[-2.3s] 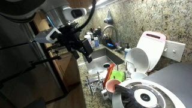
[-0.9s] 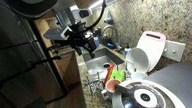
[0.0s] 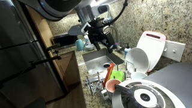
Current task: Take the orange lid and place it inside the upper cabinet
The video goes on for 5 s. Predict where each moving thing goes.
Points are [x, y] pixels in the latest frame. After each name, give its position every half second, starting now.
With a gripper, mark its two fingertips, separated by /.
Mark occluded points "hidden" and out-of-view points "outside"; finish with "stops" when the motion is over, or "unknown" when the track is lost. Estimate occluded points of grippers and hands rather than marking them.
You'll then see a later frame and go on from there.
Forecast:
gripper: [111, 52]/[100, 50] [114, 59]/[103, 55] [115, 60]/[103, 56] [116, 67]/[104, 62] [122, 73]/[110, 66] [123, 74]/[111, 67] [124, 67]/[112, 62] [121, 72]/[109, 66] [118, 71]/[107, 66] [117, 72]/[105, 67] [118, 71]/[105, 67]

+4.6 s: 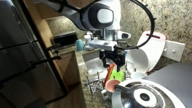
orange lid: [109, 75] [109, 75] [109, 75] [109, 75] [109, 75] [110, 75] [112, 73] [113, 71] [113, 72] [114, 69] [115, 65]
gripper: [118, 71]/[105, 66] [118, 71]/[105, 67] [118, 69]/[106, 64] [118, 71]/[106, 65] [117, 73]/[107, 68] [114, 72]/[111, 70] [114, 70]/[112, 69] [115, 66]/[113, 65] [115, 68]/[114, 67] [116, 69]/[114, 68] [117, 63]/[115, 62]

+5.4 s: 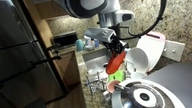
orange lid: [116, 62] [115, 54] [114, 51] [113, 49] [114, 47] [114, 45] [109, 40] [101, 29] [95, 16] [91, 4] [89, 1]
gripper: [116, 57]/[114, 56] [115, 50]/[113, 49] [114, 47]/[112, 47] [114, 46]/[111, 45] [111, 45]/[109, 44] [114, 43]/[112, 42] [106, 39]/[104, 38] [98, 28]/[95, 27] [89, 15]/[87, 14] outside outside

